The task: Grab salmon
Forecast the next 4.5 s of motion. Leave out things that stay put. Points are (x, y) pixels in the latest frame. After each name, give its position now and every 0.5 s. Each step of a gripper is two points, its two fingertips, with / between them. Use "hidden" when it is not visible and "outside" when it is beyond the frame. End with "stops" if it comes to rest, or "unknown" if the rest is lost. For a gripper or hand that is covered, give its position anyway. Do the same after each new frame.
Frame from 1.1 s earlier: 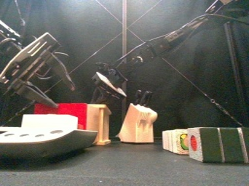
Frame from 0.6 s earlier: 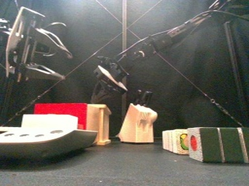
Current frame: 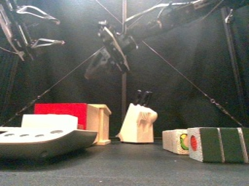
left gripper: (59, 23)/(64, 42) (55, 21)/(62, 40) (51, 27)/(59, 45) (50, 30)/(58, 47) (49, 31)/(58, 48) (49, 32)/(57, 49) (49, 33)/(57, 50) (49, 34)/(57, 51) stops
right gripper: (86, 76)/(88, 78) (75, 66)/(78, 68) (71, 87)/(79, 96) (74, 108)/(82, 113) (72, 117)/(82, 120) (72, 123)/(82, 125) (72, 125)/(82, 127) stops

